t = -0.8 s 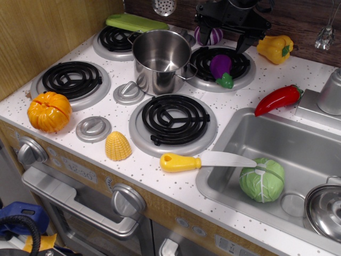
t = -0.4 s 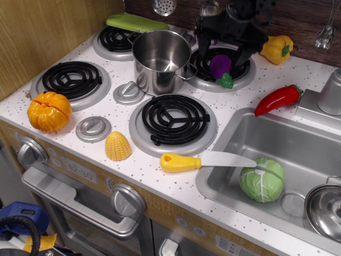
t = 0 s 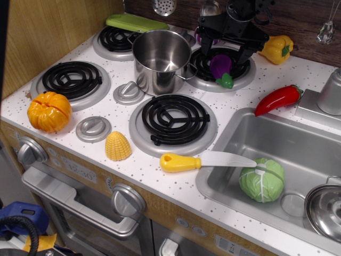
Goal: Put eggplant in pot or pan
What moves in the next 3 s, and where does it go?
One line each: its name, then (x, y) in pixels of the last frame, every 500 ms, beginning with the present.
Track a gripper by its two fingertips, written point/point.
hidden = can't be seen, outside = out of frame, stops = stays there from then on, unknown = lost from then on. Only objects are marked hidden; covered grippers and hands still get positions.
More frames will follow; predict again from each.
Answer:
purple toy eggplant: (222, 70) (222, 70) (224, 66) (229, 58) (234, 50) (213, 47) (192, 45)
black robot gripper: (205, 55)/(239, 65) (206, 69)/(241, 75) (209, 76)/(242, 80) (214, 70)/(243, 75) (220, 65)/(244, 70) (199, 65)/(223, 69) (178, 64)/(202, 67)

